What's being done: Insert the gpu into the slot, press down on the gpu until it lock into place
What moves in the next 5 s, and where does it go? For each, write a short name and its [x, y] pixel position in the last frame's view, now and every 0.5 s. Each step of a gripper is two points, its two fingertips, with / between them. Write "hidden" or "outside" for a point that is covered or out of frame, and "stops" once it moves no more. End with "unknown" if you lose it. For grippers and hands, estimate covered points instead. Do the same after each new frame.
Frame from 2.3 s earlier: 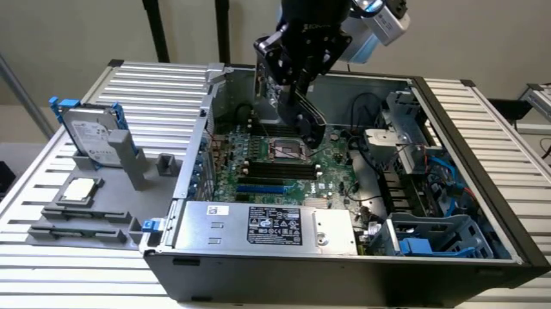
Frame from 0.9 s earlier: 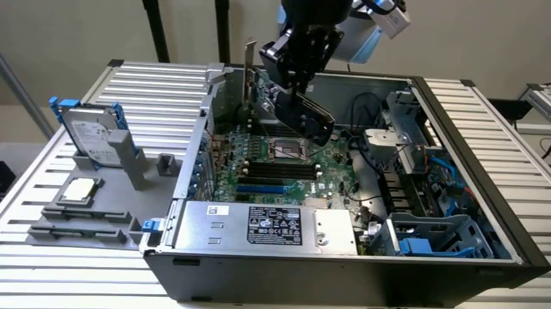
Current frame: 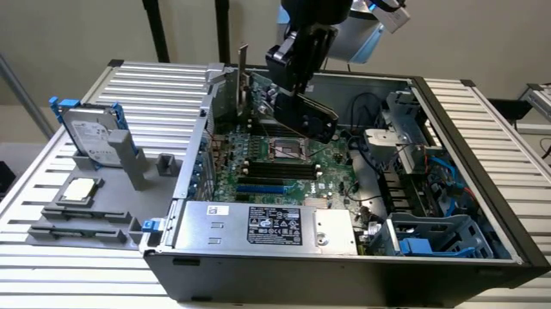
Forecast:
graphics card with black cooler: [288, 106] [288, 107] [287, 108] [287, 108] [287, 109] [287, 111] [284, 114] [280, 118] [278, 123] [277, 129] [275, 134]
gripper: [293, 99]/[287, 104] [292, 99]/[287, 105] [292, 100]/[288, 105] [291, 100]/[288, 106] [291, 101]/[289, 107] [291, 101]/[290, 108] [290, 104]/[290, 110] [285, 108]/[285, 115] [284, 114]/[284, 121] [284, 121]/[284, 128] [282, 126]/[282, 134]

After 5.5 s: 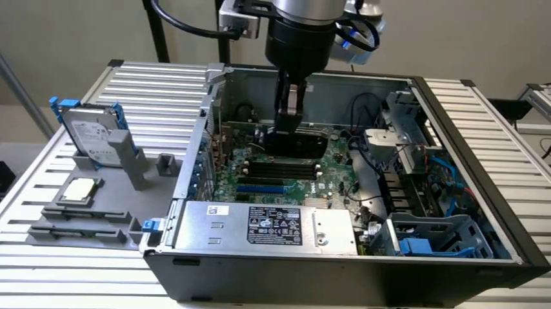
graphics card with black cooler: [273, 140] [271, 143] [269, 146] [267, 149] [266, 151] [265, 153] [265, 154] [265, 155] [264, 158] stops
gripper: [280, 131]/[280, 138] [277, 134]/[277, 142] [275, 138]/[275, 146] [273, 142]/[272, 149] [271, 144]/[271, 151] [271, 145]/[270, 153] [271, 146]/[270, 153] [271, 146]/[270, 153] [270, 148]/[270, 156] stops

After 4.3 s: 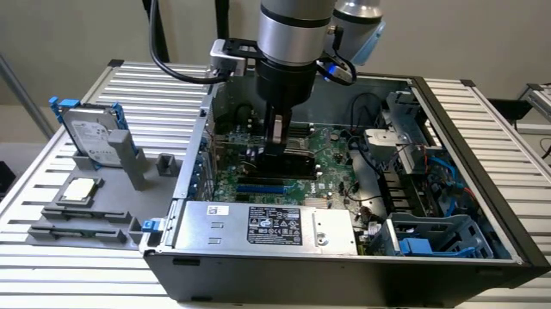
graphics card with black cooler: [264, 160] [264, 160] [263, 161] [263, 161] [262, 162] [261, 164] [260, 165] [259, 166] stops
gripper: [270, 150]/[270, 157] [269, 152]/[268, 159] [268, 152]/[268, 160] [267, 153]/[267, 161] [267, 155]/[266, 162] [266, 156]/[266, 164] [266, 158]/[265, 165] stops

